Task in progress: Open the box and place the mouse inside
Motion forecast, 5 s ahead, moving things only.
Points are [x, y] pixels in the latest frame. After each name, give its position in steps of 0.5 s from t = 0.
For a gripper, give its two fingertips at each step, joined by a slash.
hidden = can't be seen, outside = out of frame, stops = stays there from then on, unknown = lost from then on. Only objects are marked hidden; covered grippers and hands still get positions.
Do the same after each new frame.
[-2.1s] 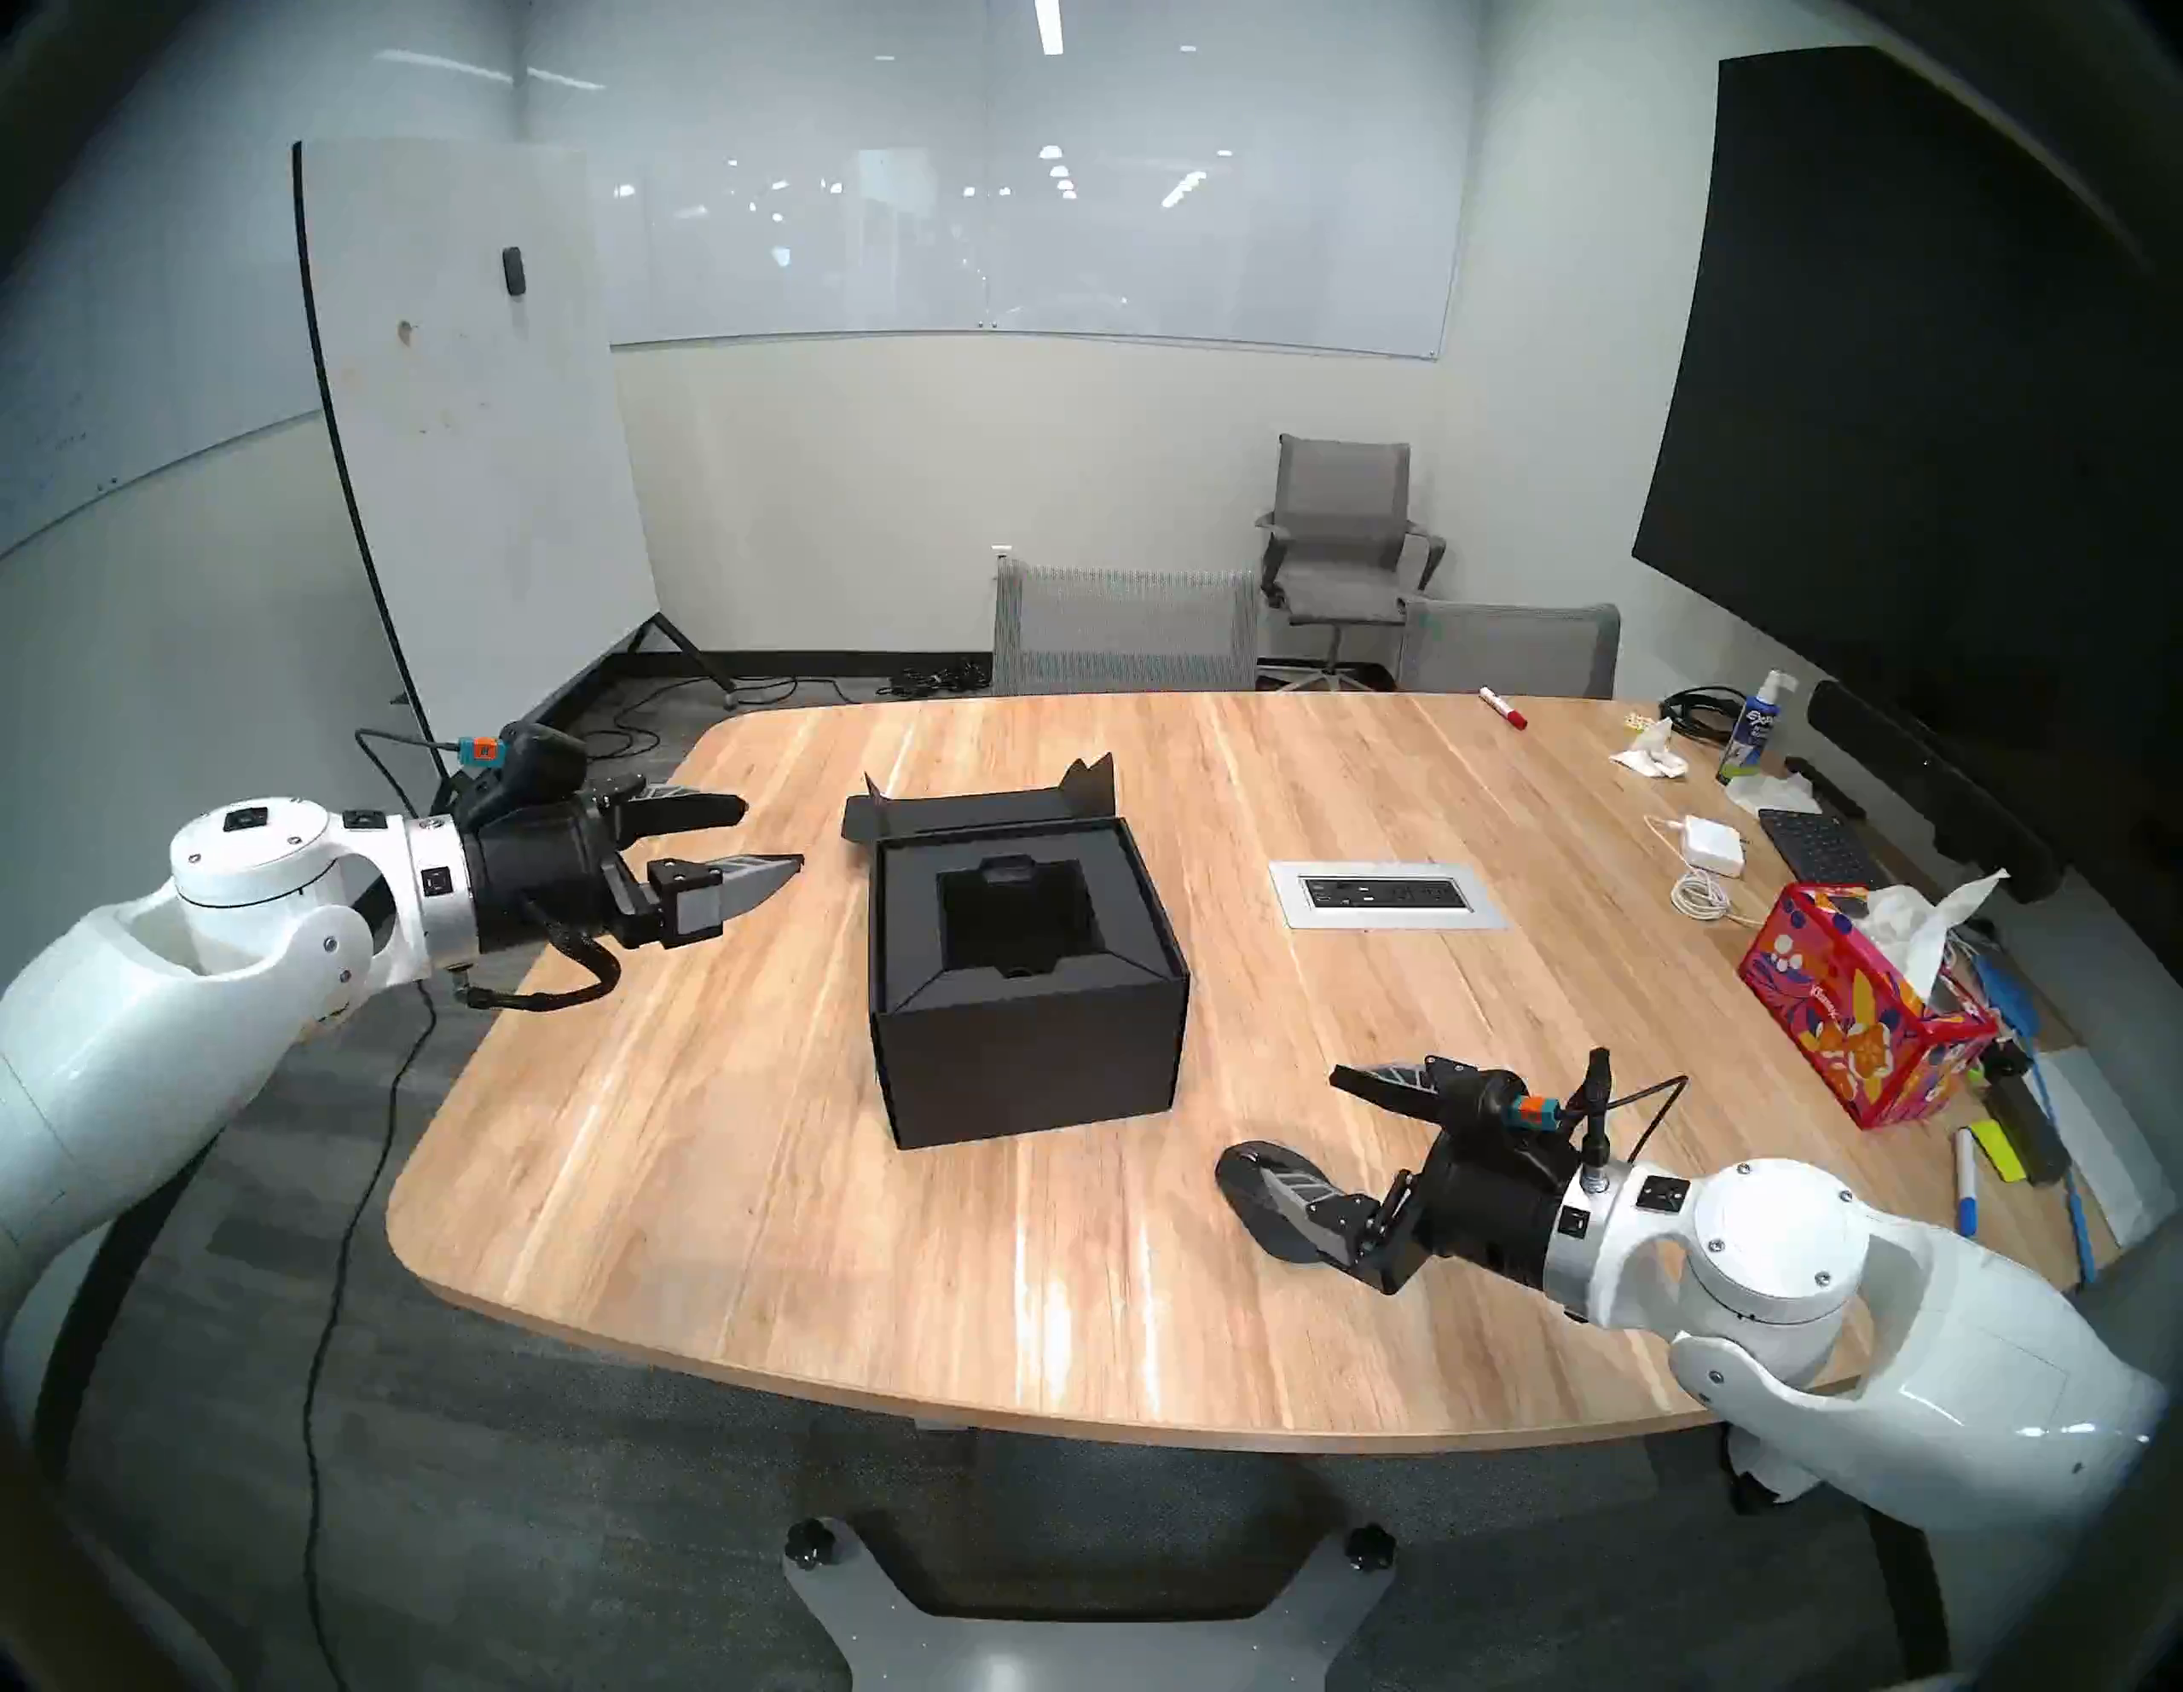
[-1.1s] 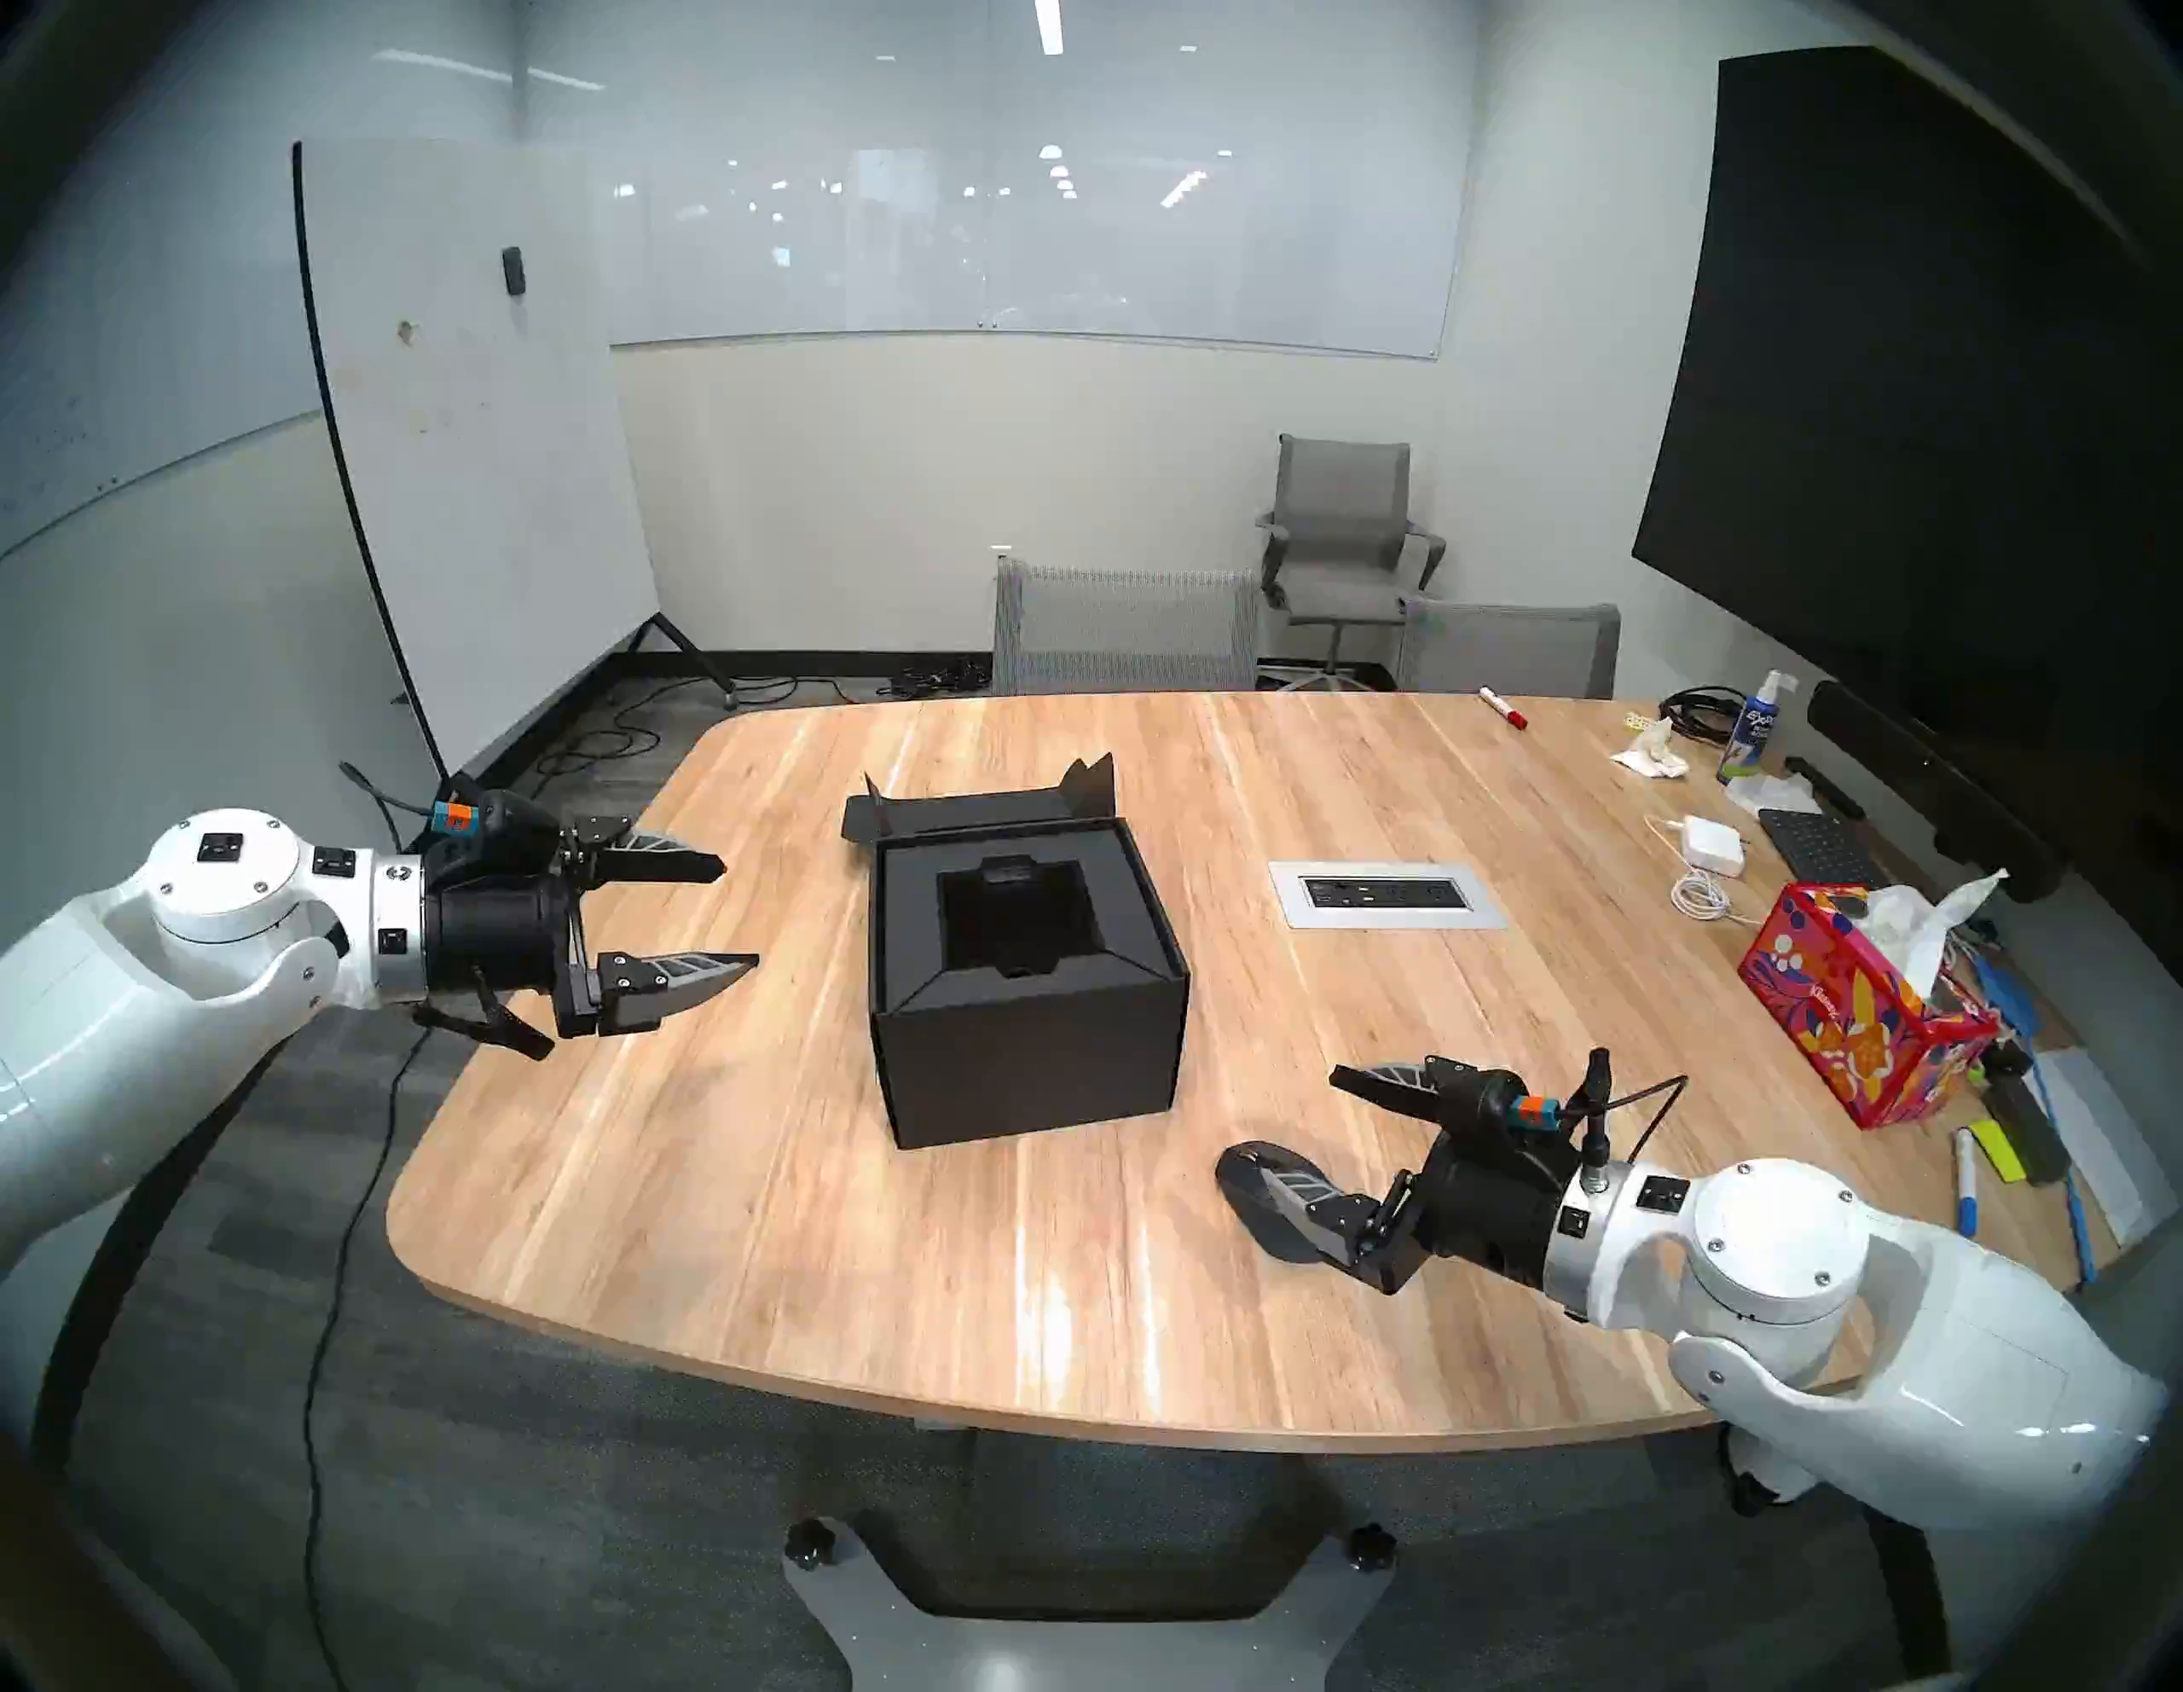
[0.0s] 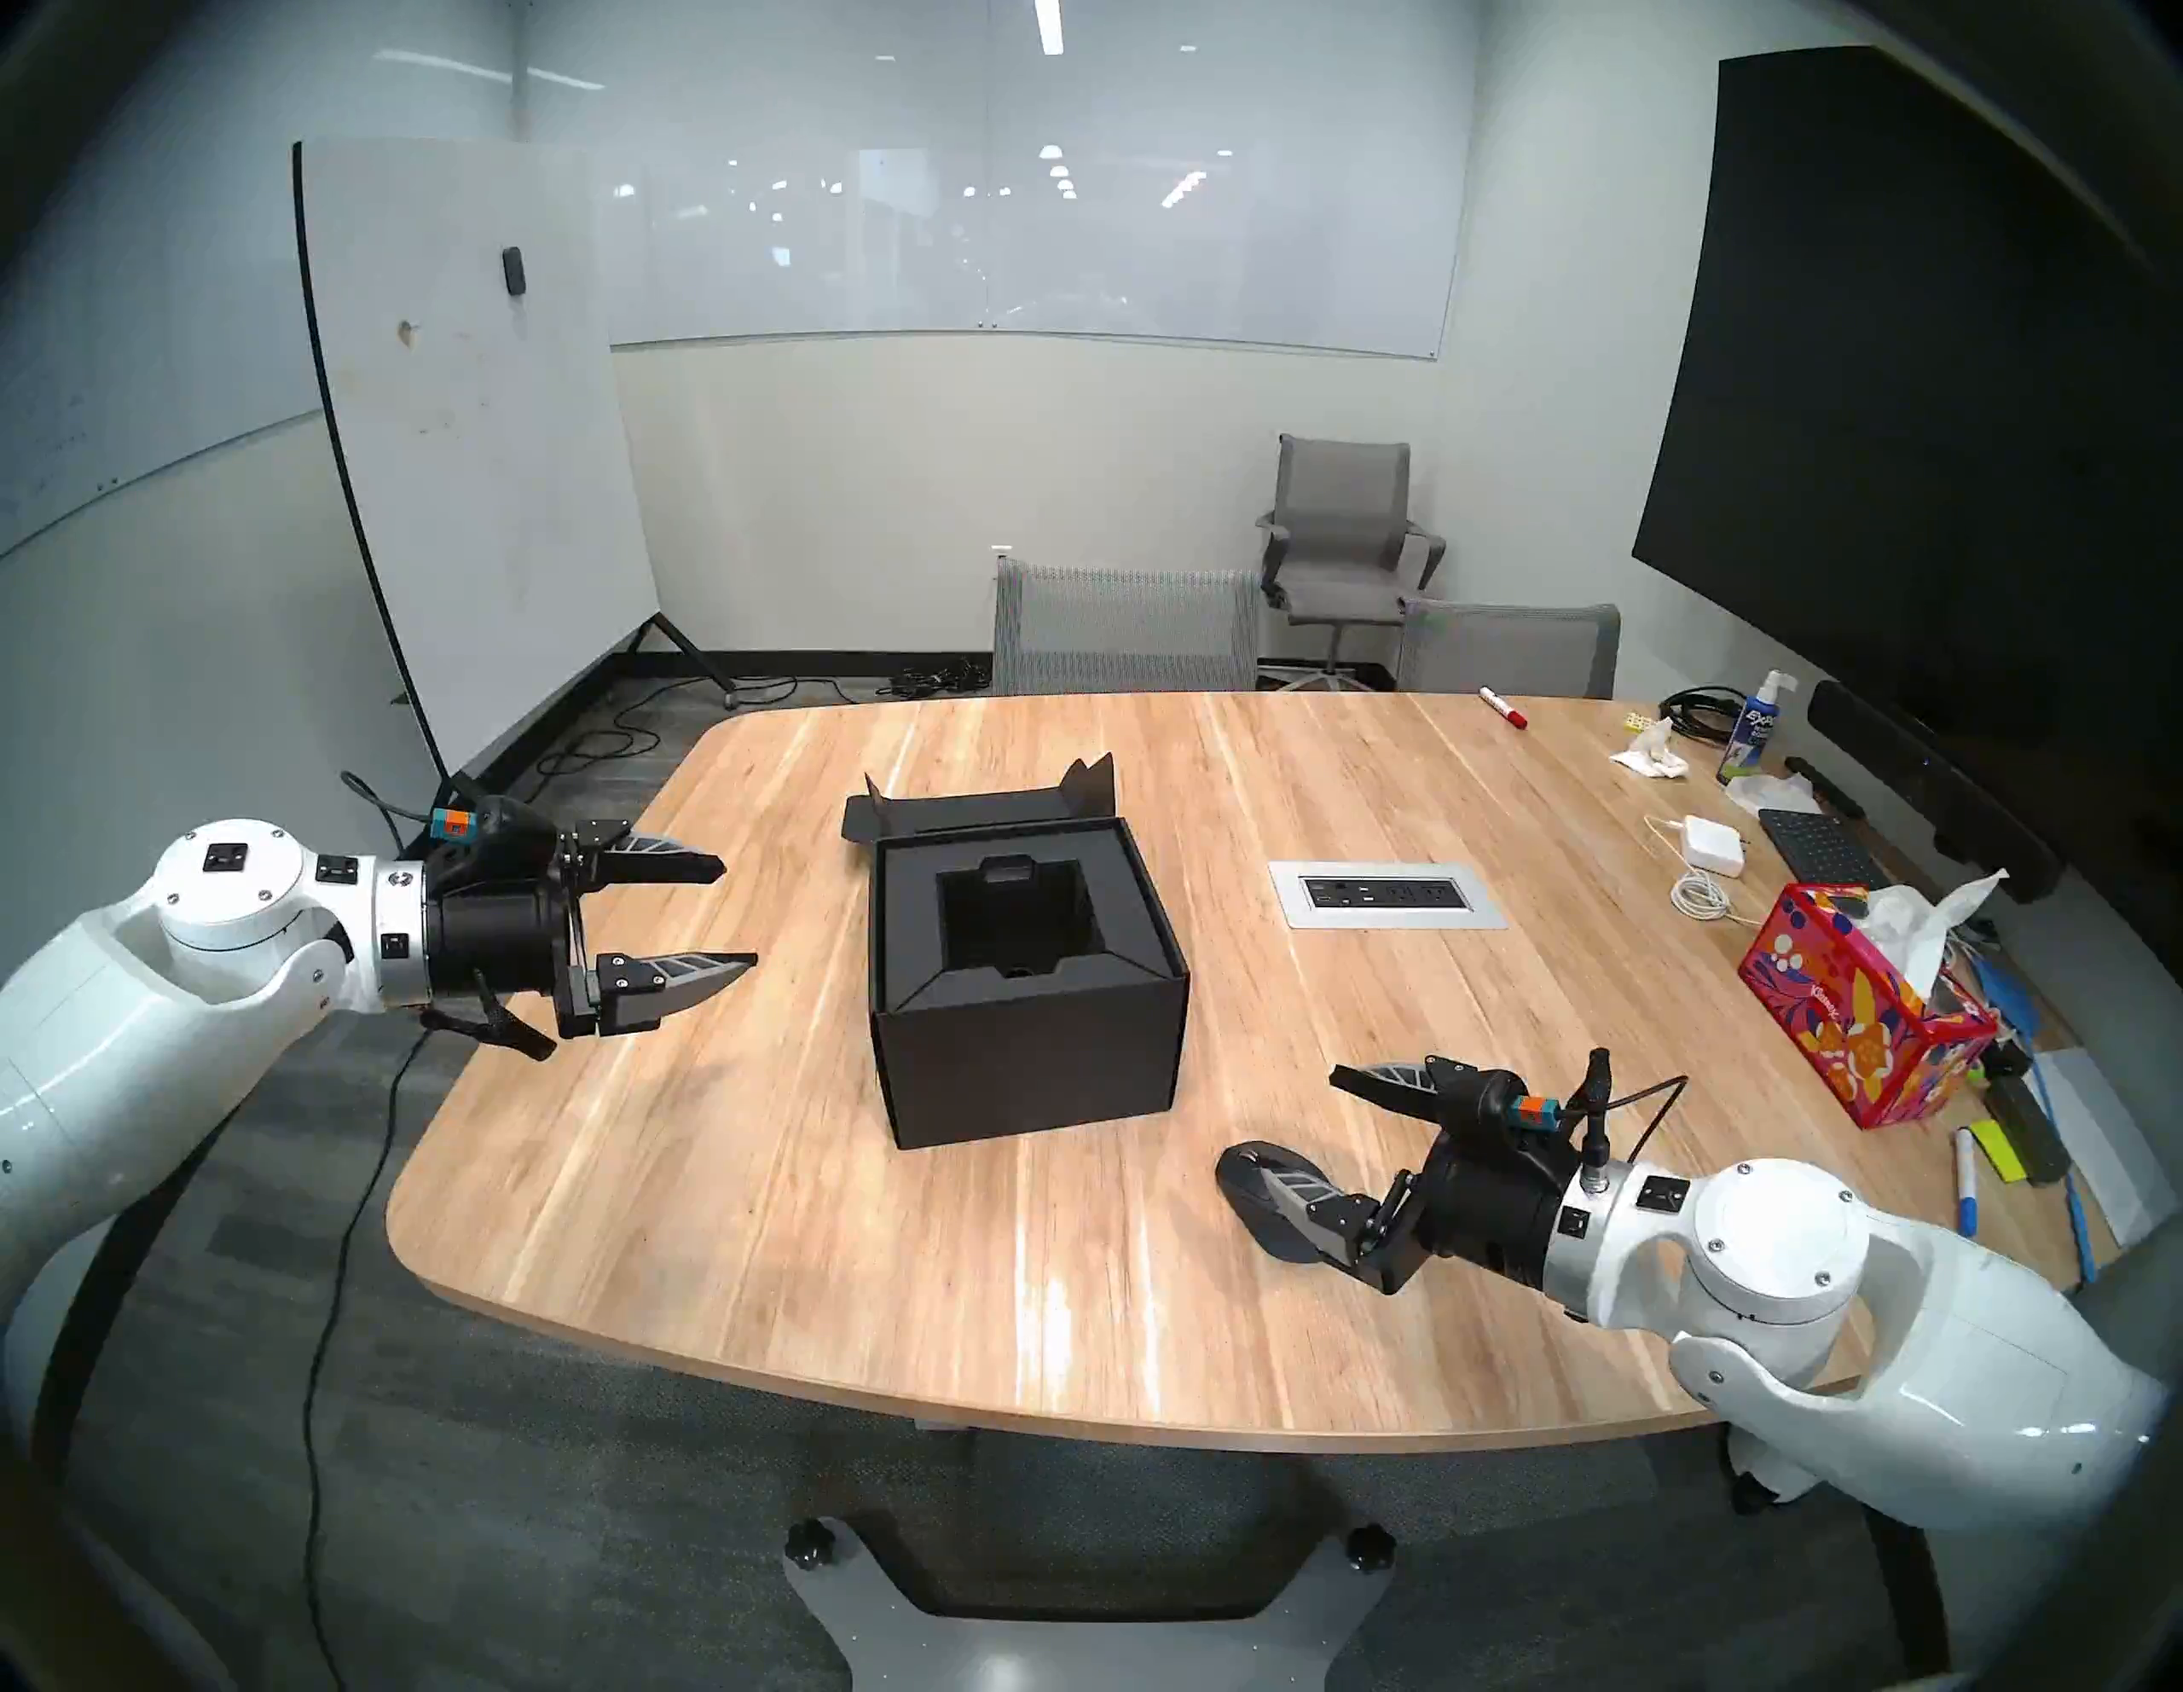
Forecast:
robot's right gripper: [1328, 1081]/[1260, 1160] [1328, 1081]/[1260, 1160] [1328, 1081]/[1260, 1160] [1328, 1081]/[1260, 1160] [1334, 1091]/[1268, 1168] [1330, 1140]/[1268, 1209] [1323, 1136]/[1262, 1204] [1337, 1158]/[1274, 1222] [1345, 1174]/[1282, 1234] [1350, 1190]/[1291, 1250] [1345, 1188]/[1288, 1251]

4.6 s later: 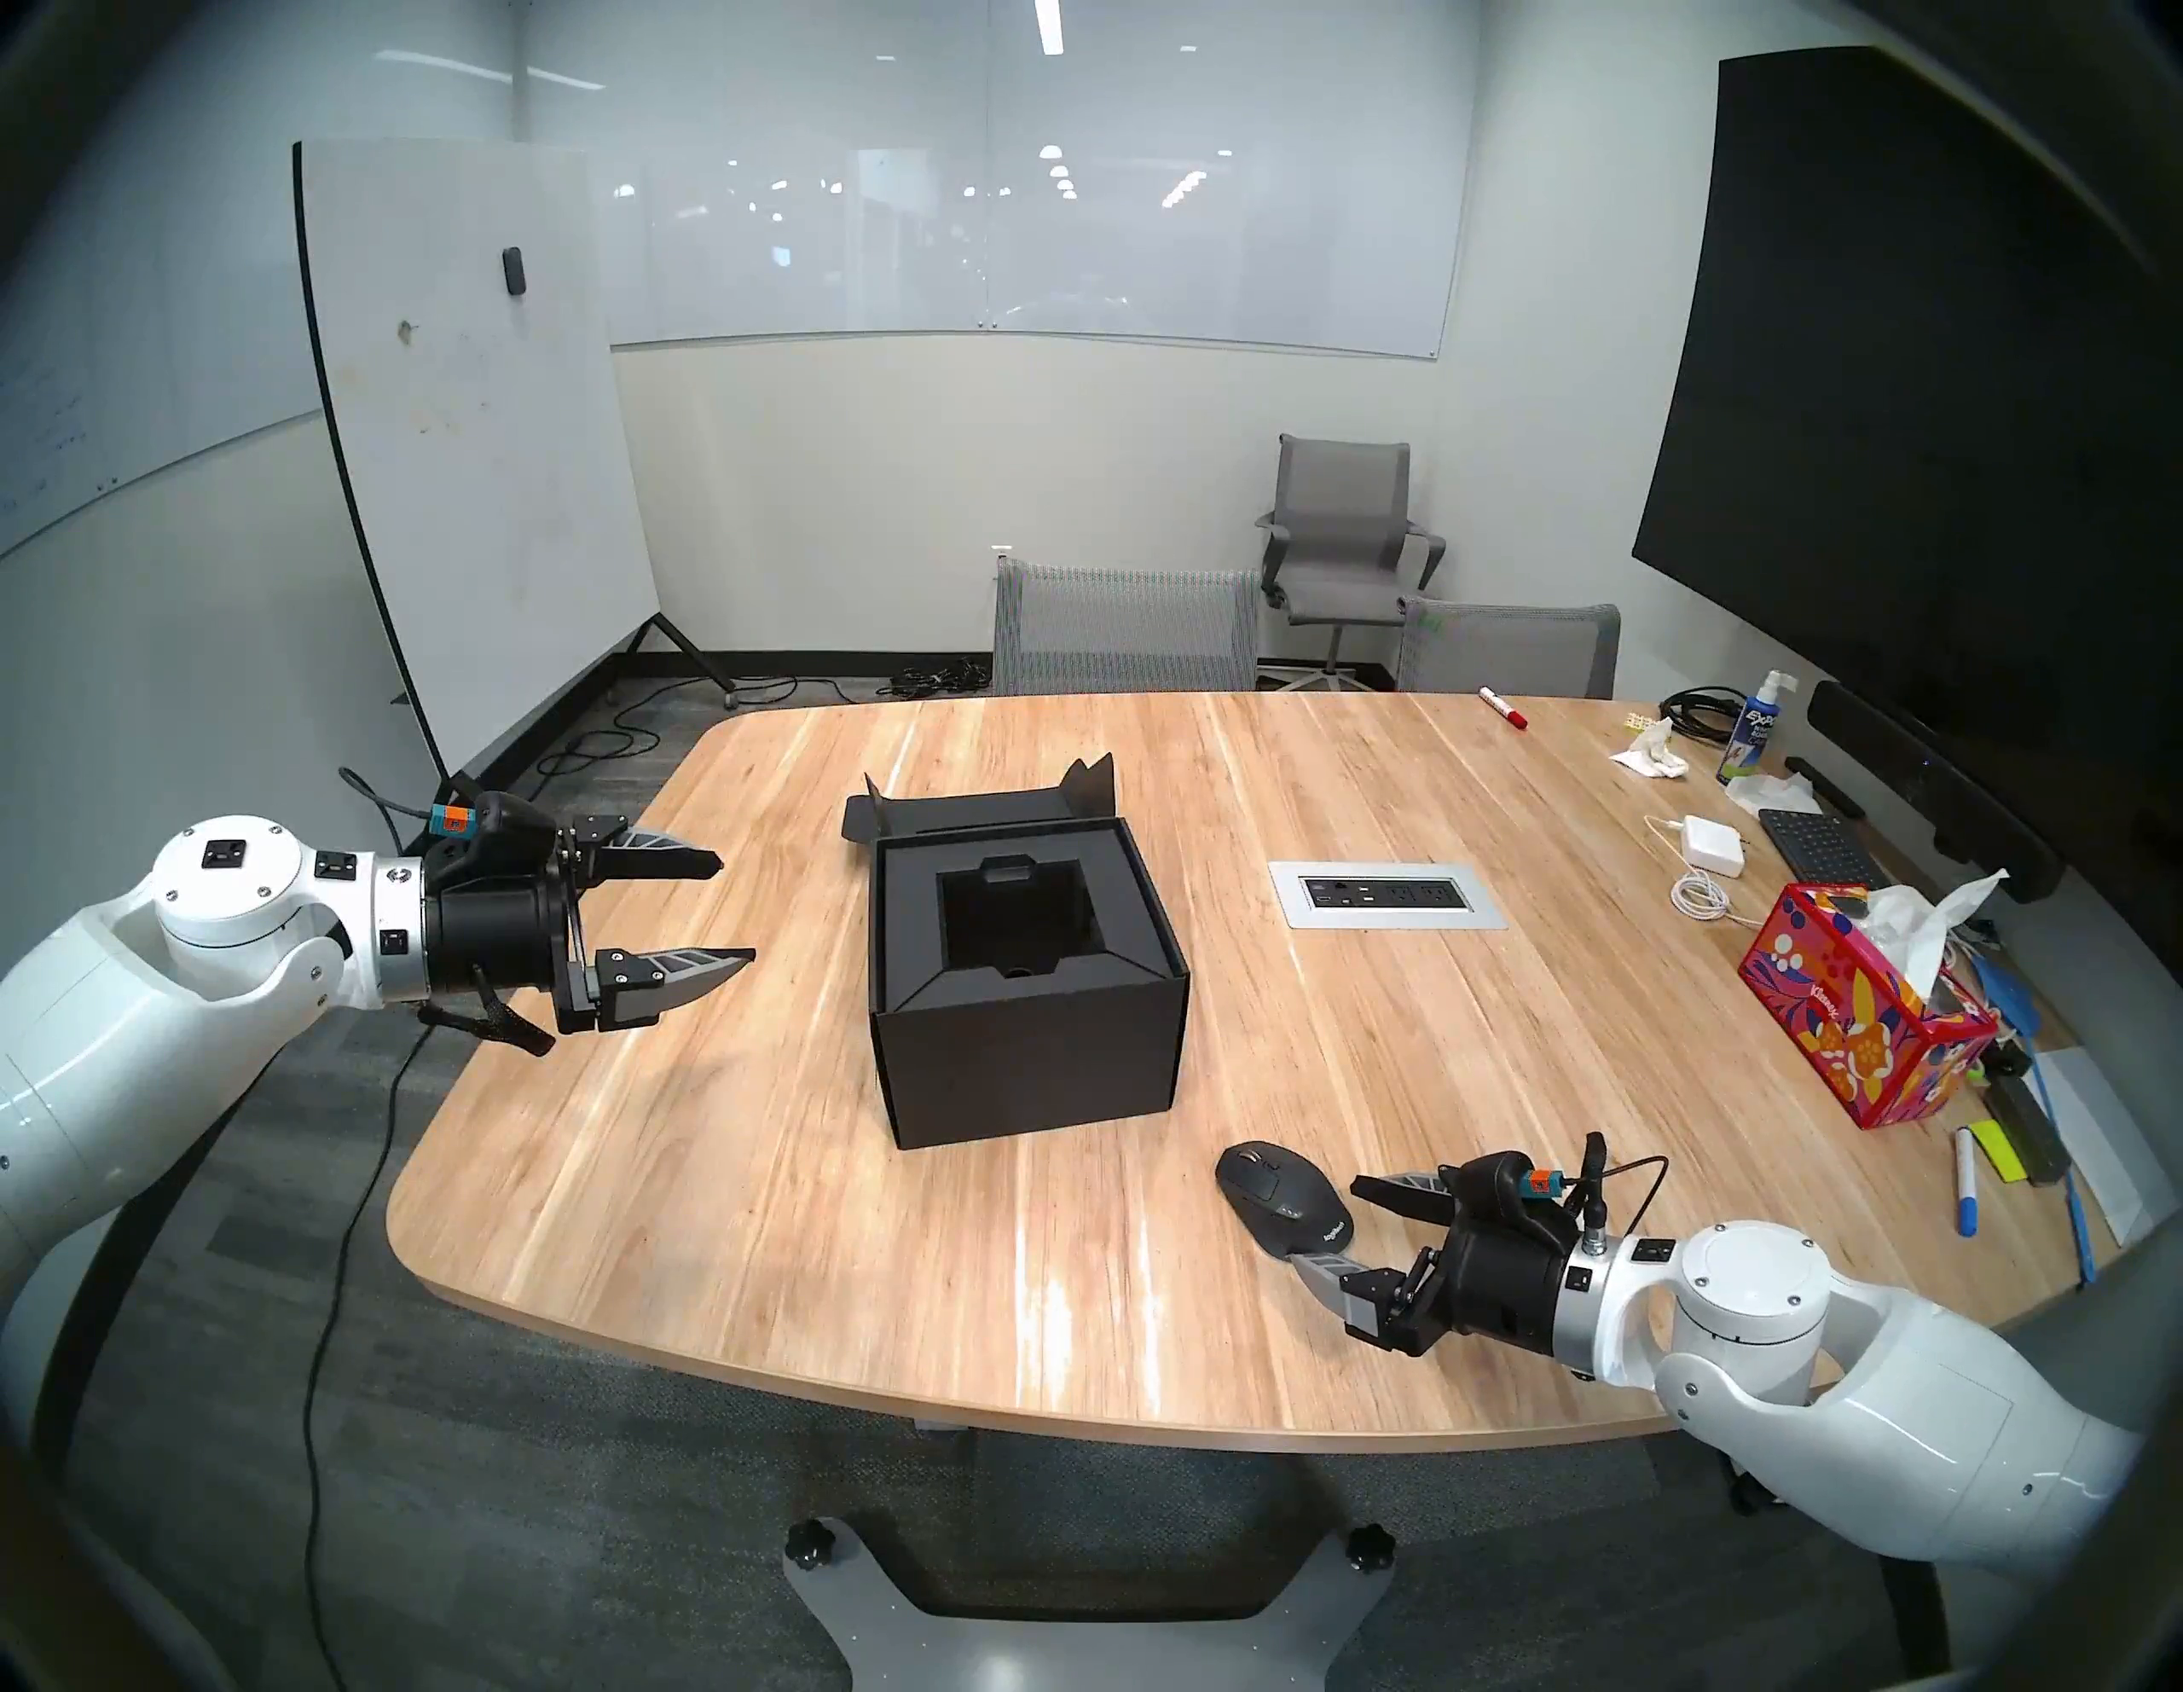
black computer mouse: [1283, 1201] [1283, 1201] [1283, 1201] [1283, 1201] [1283, 1201] [1283, 1201] [1278, 1197] [1286, 1169] [1299, 1124] [1296, 1073] [1285, 1020]
robot's right gripper: [1347, 1190]/[1289, 1250] [1349, 1189]/[1293, 1252] [1356, 1193]/[1302, 1255] [1343, 1189]/[1291, 1254] [1336, 1175]/[1285, 1239] [1319, 1184]/[1271, 1246] [1303, 1175]/[1262, 1230] [1305, 1159]/[1281, 1192] [1323, 1105]/[1299, 1140] [1325, 1059]/[1303, 1094] [1311, 1000]/[1291, 1038]

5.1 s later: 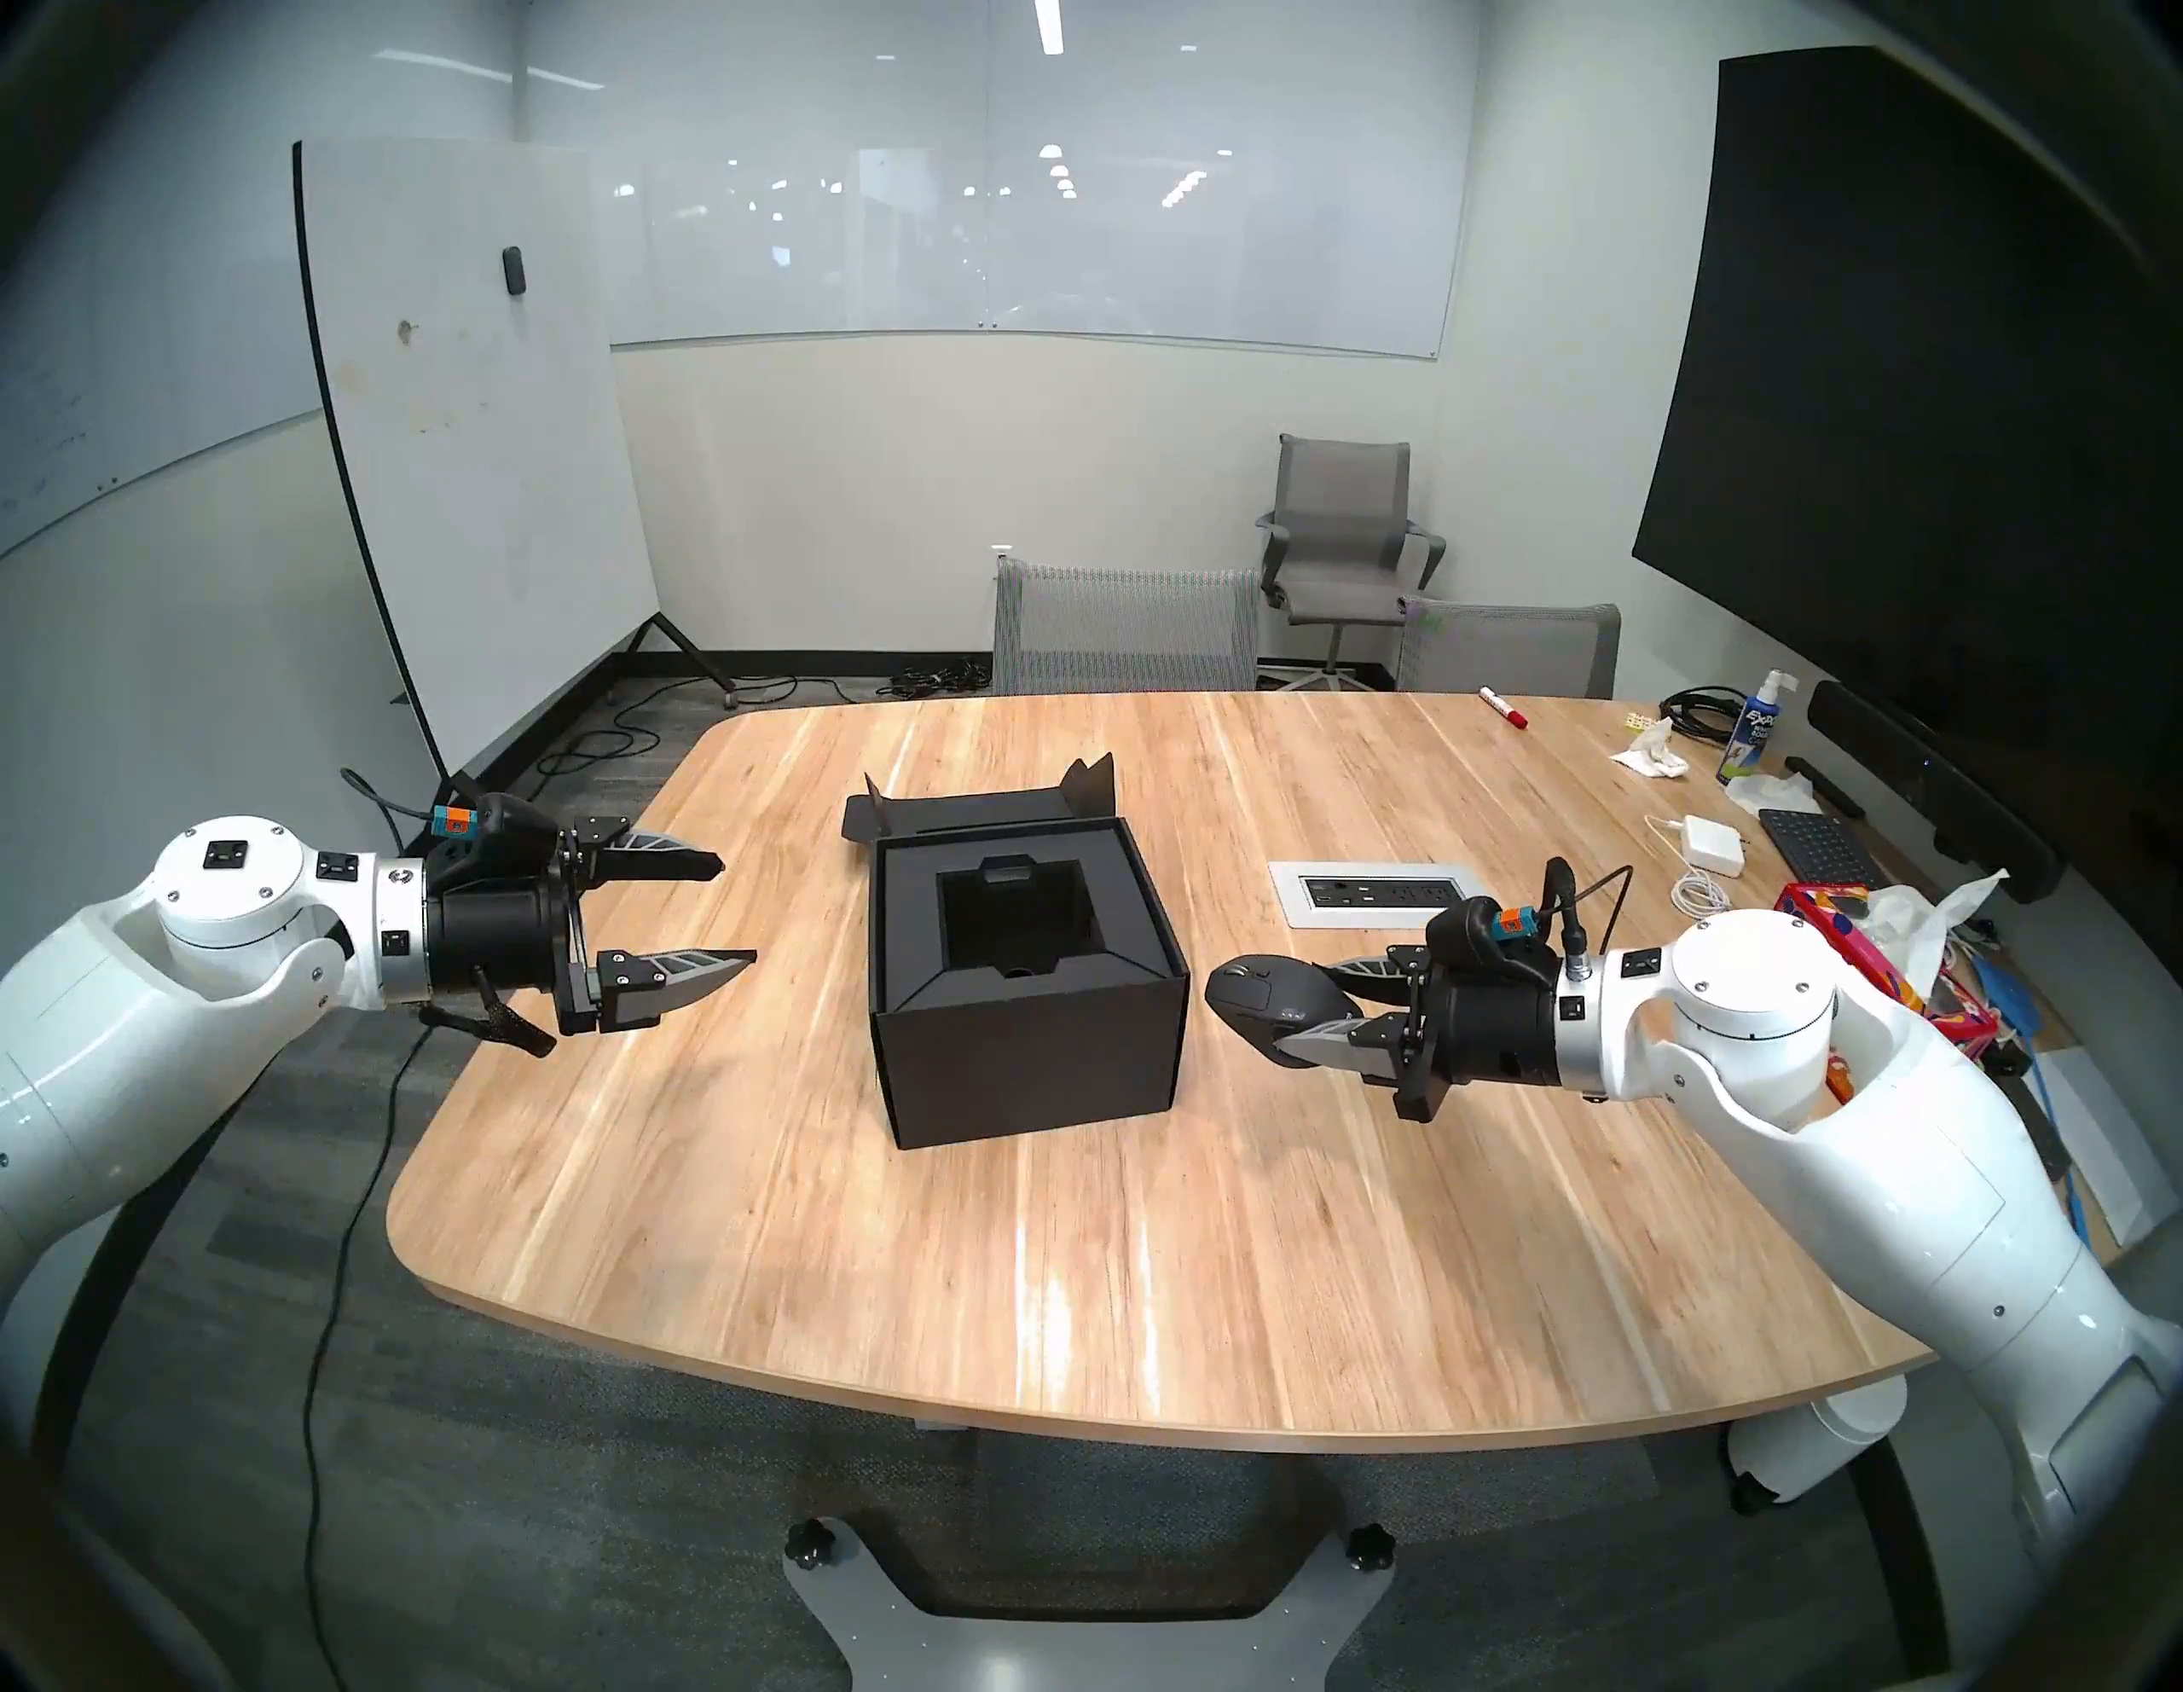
black computer mouse: [1283, 1010] [1248, 969] [1214, 929] [1163, 907] [1160, 873] [1109, 863] [1083, 859] [1062, 858] [1051, 862] [1042, 871] [1033, 882]
robot's right gripper: [1306, 990]/[1287, 1028] [1284, 952]/[1266, 989] [1248, 907]/[1232, 945] [1184, 885]/[1171, 922] [1184, 852]/[1172, 887] [1134, 842]/[1124, 877] [1098, 839]/[1090, 874] [1083, 837]/[1075, 871] [1067, 841]/[1060, 873] [1055, 851]/[1050, 881] [1052, 864]/[1047, 893]

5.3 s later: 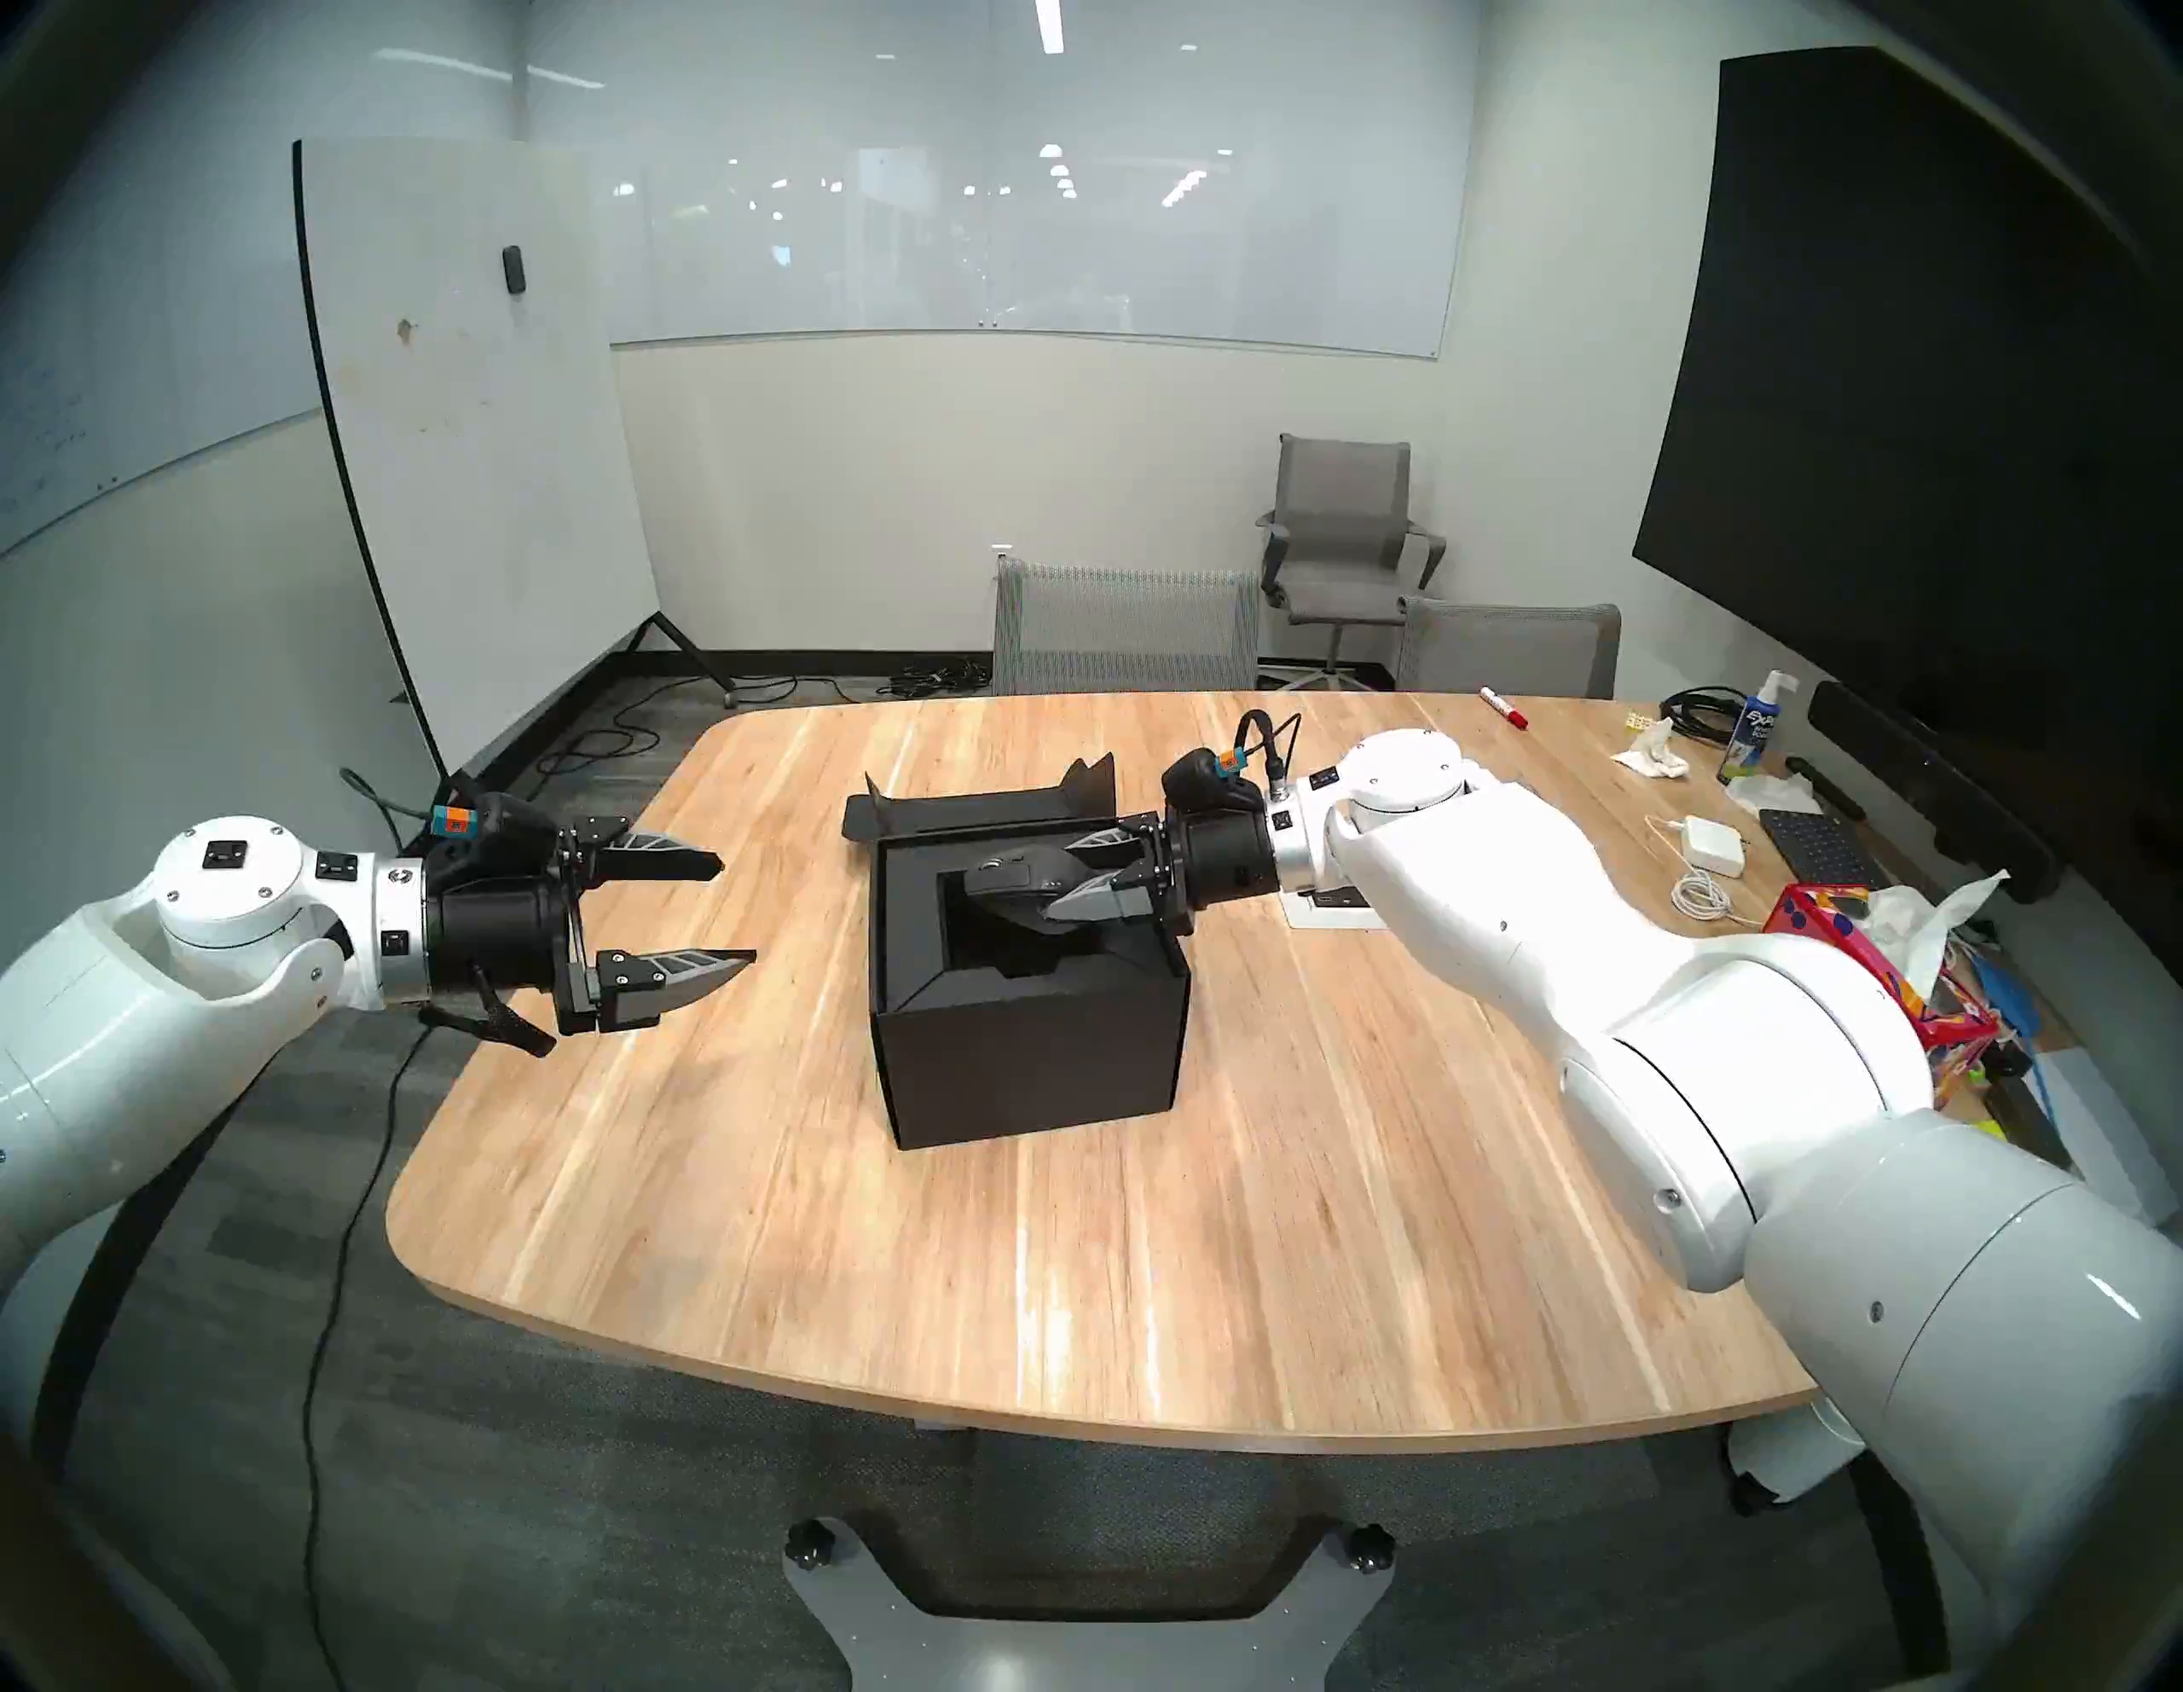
black computer mouse: [1033, 890] [1031, 898] [1033, 905] [1034, 914] [1035, 931] stops
robot's right gripper: [1052, 870]/[1047, 899] [1049, 880]/[1045, 908] [1052, 889]/[1048, 917] [1049, 883]/[1045, 912] [1045, 871]/[1039, 910] [1042, 856]/[1035, 916] [1044, 850]/[1039, 914] [1079, 830]/[1077, 895] [1109, 819]/[1110, 885] [1154, 822]/[1154, 888] [1180, 823]/[1180, 891]

